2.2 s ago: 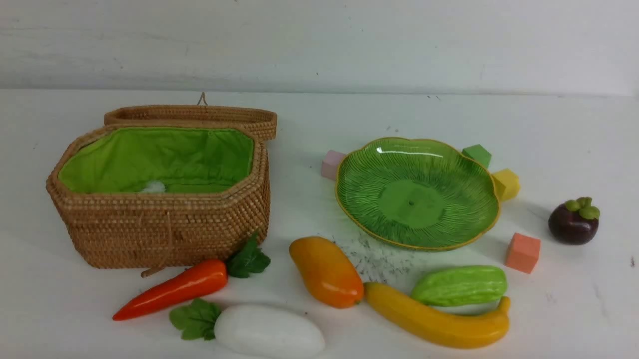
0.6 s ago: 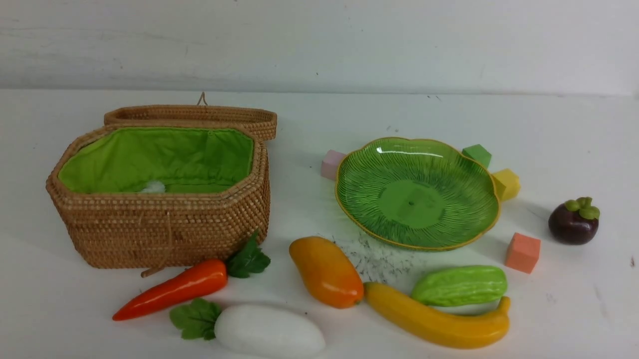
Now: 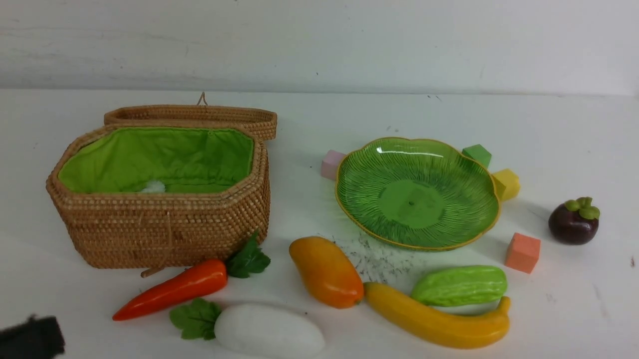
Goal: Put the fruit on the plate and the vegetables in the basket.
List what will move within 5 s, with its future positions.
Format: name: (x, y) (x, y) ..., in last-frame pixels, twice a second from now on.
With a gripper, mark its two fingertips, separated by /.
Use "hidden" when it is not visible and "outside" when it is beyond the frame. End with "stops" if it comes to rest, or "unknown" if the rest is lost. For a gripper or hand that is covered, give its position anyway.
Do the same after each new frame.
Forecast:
orange carrot with leaves: (192, 282) (192, 282) (192, 282) (192, 282) (192, 282) (190, 282) (180, 283) (183, 233) (185, 177) (178, 139) (181, 175)
robot's left gripper: (48, 332)/(48, 332) (114, 309)/(114, 309) (161, 345)/(161, 345) (157, 320)/(159, 321) (153, 278)/(174, 316) (167, 285)/(177, 319) (156, 300)/(164, 322) (140, 310)/(148, 336) (144, 134)/(158, 162) (140, 134)/(153, 163) (103, 137)/(132, 177)

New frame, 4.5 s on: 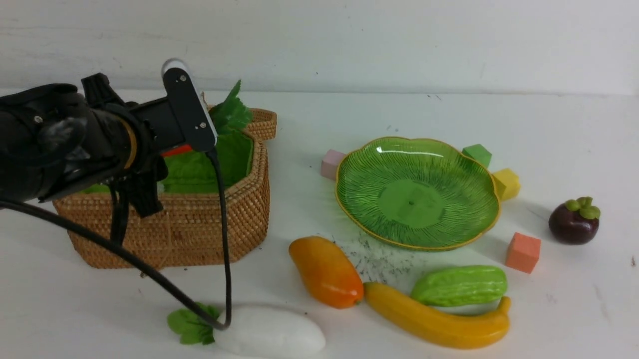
orange carrot with leaves: (178, 139) (181, 175) (182, 189) (182, 189) (182, 189) hidden (182, 189) (182, 189) (182, 189) (182, 189) hidden
white radish with leaves: (251, 331) (251, 331) (250, 330) (248, 329) (247, 328) (231, 328) hidden hidden hidden hidden hidden
robot's left gripper: (140, 134)/(153, 163) (103, 137)/(132, 177) (235, 296)/(235, 296) (273, 316)/(281, 339) (272, 306)/(279, 353) (263, 318)/outside (200, 167)/(215, 217) (157, 109)/(178, 152) (167, 122)/(189, 164) (166, 120)/(191, 166) (230, 167)/(236, 174)

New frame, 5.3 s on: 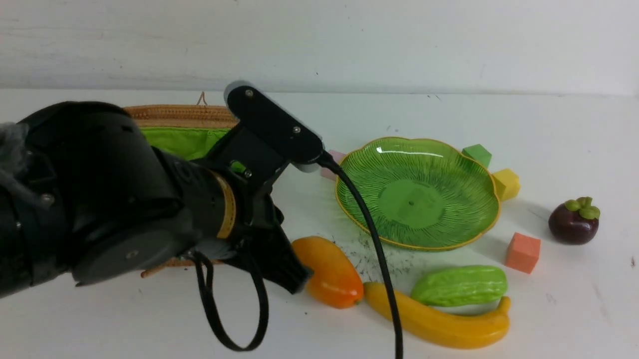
orange mango: (326, 271) (326, 271) (326, 271) (326, 271) (326, 271) (326, 271) (326, 272) (319, 277) (306, 285) (387, 223) (407, 190)
robot's left gripper: (266, 229)/(266, 229) (267, 246)/(267, 246) (286, 290)/(286, 290) (297, 299)/(297, 299) (296, 311)/(298, 312) (326, 297)/(332, 299) (301, 277)/(357, 277) (297, 286)/(348, 284) (279, 300)/(329, 302) (351, 243)/(405, 260) (387, 187)/(431, 200)

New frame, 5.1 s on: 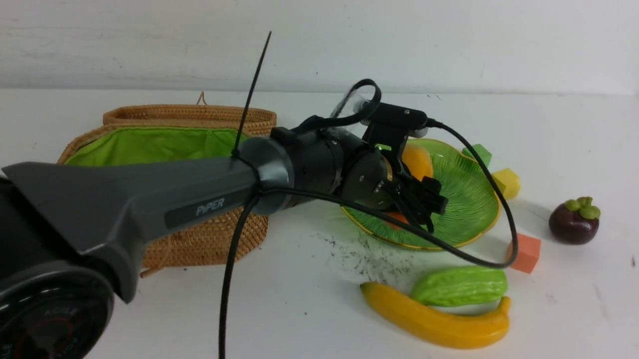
orange mango: (406, 186) (443, 198) (431, 204) (418, 208) (426, 206) (425, 207) (422, 208) (422, 207) (424, 207) stops
yellow banana: (438, 320) (438, 320) (438, 320) (438, 320) (438, 320) (438, 320) (441, 324) (430, 297) (417, 219) (417, 178) (423, 185)
robot's left gripper: (387, 190)/(432, 204) (391, 164)/(425, 172) (338, 168)/(338, 168) (195, 279)/(195, 279) outside outside outside outside outside outside outside
robot's right gripper: outside outside outside (546, 323)/(562, 297) (438, 331)/(450, 312) (418, 328)/(434, 302) (416, 348)/(431, 323) (409, 353)/(424, 336) (378, 182)/(397, 169) (389, 169)/(409, 162) (397, 173)/(434, 160)

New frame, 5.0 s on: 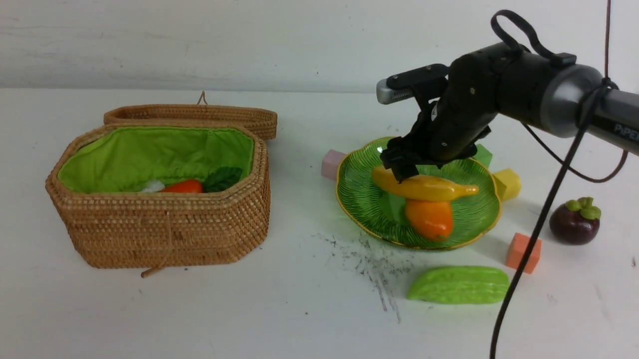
yellow banana: (423, 185) (414, 191) (404, 196) (398, 199) stops
green bitter gourd: (460, 286) (458, 287) (455, 287) (447, 293) (397, 280) (274, 162) (170, 88) (157, 118) (161, 155) (163, 170) (163, 170)
robot's right gripper: (397, 173)/(434, 160) (469, 208)/(500, 185) (463, 296)/(470, 259) (454, 322)/(462, 287) (438, 348)/(448, 319) (255, 166)/(279, 137) (151, 126)/(176, 99) (147, 139)/(182, 101) (193, 139)/(209, 119) (354, 136)/(354, 135) (581, 191)/(582, 191)

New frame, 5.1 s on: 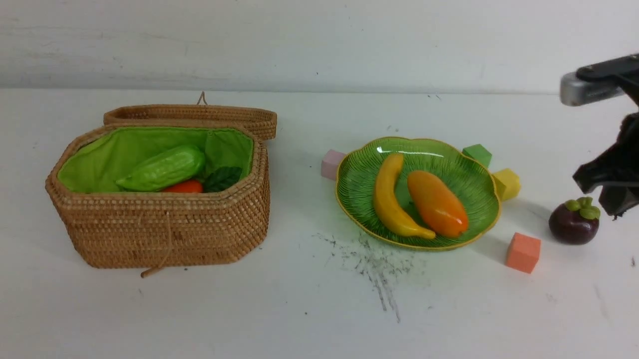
orange mango: (437, 203) (437, 203) (437, 203) (437, 203) (434, 204) (429, 206) (423, 207) stops
purple mangosteen: (574, 221) (574, 221) (574, 199) (574, 177) (548, 174) (505, 183) (462, 192) stops
robot's right gripper: (605, 203)/(609, 202) (572, 204)/(625, 213) (547, 215)/(591, 223) (555, 214)/(600, 220) (463, 146)/(502, 147) (455, 138)/(497, 139) (612, 220)/(615, 219) outside outside outside outside

